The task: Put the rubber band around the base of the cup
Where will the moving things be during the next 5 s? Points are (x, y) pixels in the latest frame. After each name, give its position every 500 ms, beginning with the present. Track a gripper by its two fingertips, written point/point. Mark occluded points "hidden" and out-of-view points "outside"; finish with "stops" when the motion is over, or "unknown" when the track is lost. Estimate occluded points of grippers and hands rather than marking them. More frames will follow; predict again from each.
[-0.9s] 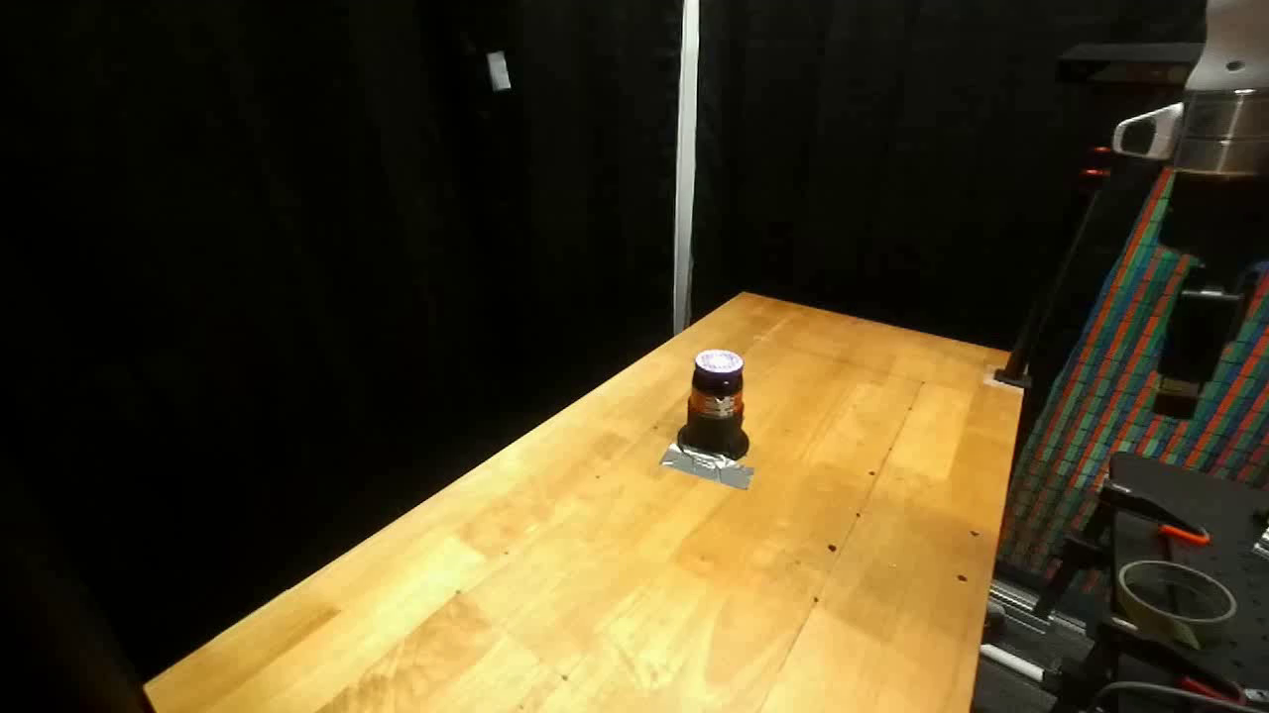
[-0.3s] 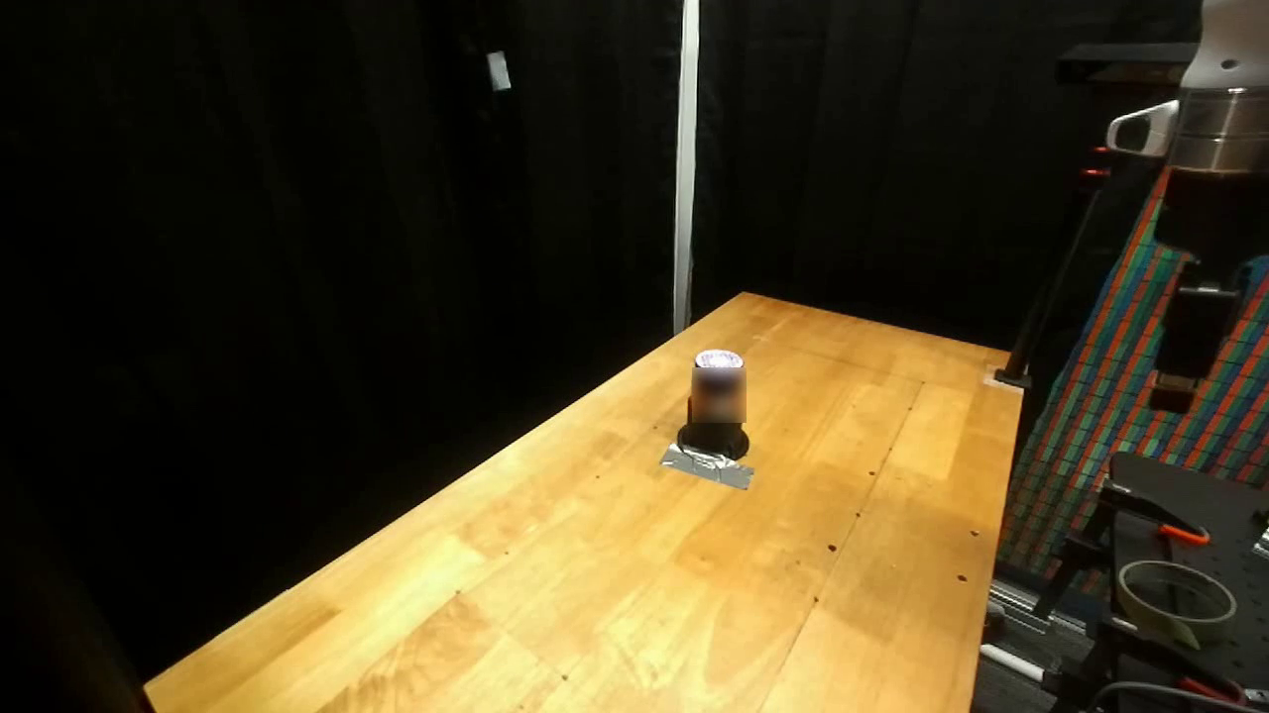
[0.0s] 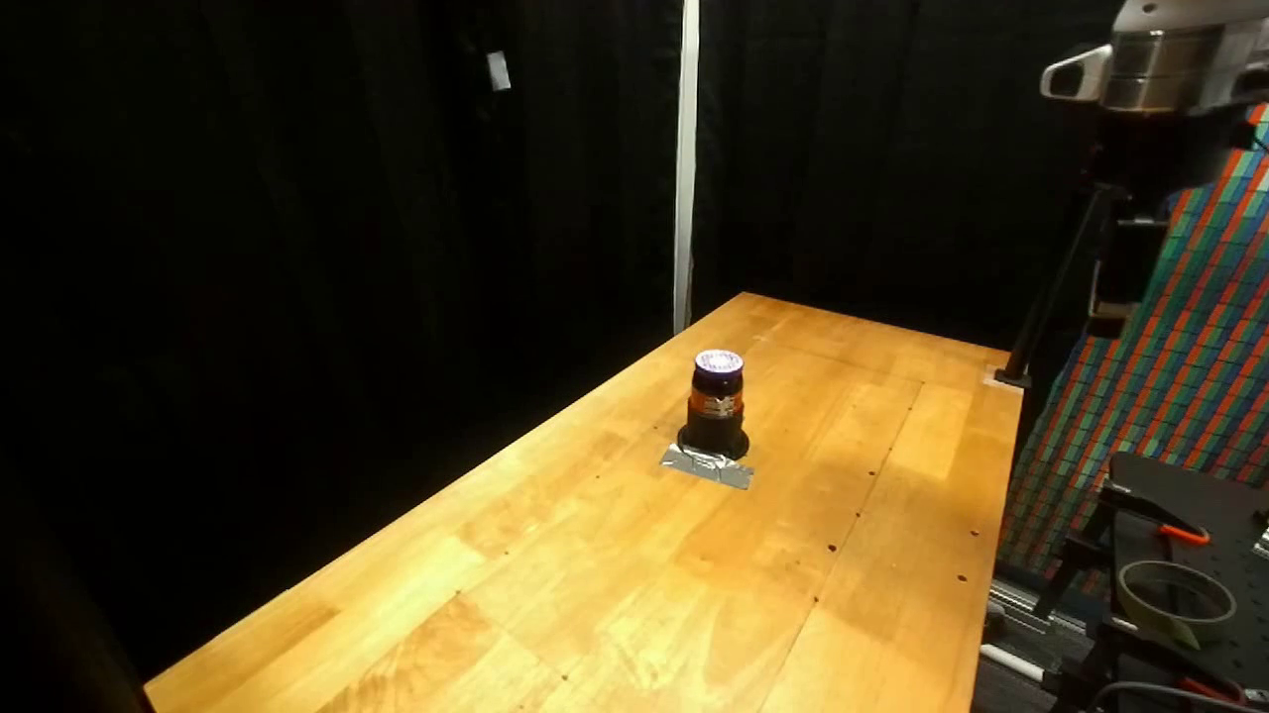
thin rubber band: (1104, 325) (938, 258) (803, 250) (747, 273) (724, 314) (707, 353) (708, 360) (713, 365) (718, 372) (722, 378) (731, 381)
gripper: (1105, 288)/(1099, 333) (942, 229)/(937, 256) (817, 250)/(799, 271) (761, 271)/(739, 290) (733, 305)/(711, 323) (720, 342)/(698, 361) (725, 363)/(704, 384) (754, 365)/(738, 392) (752, 373)/(740, 405) (756, 367)/(740, 404) (773, 377)/(759, 408)

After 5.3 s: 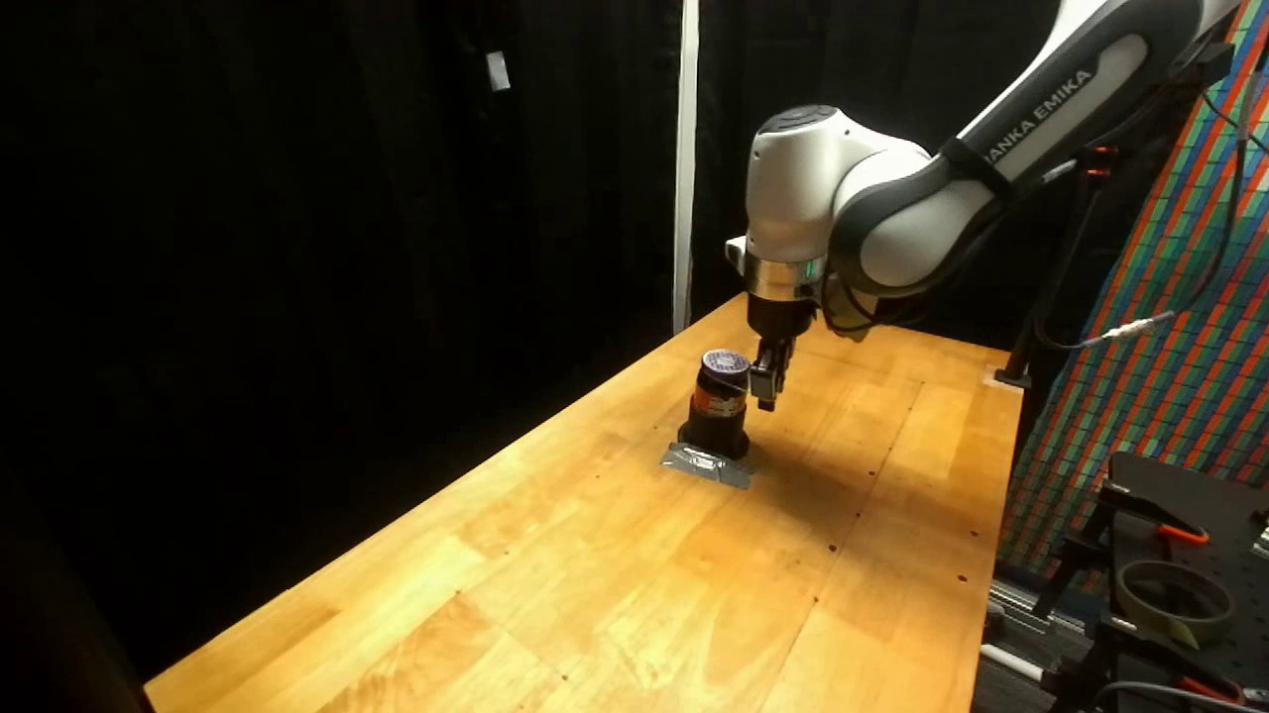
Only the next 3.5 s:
gripper: (774, 388)/(766, 407) (798, 406)/(797, 410) (793, 377)/(792, 381) (780, 359)/(779, 363) (781, 355)/(780, 360) (795, 347)/(794, 352) (851, 385)/(851, 391) (931, 393)/(923, 429)

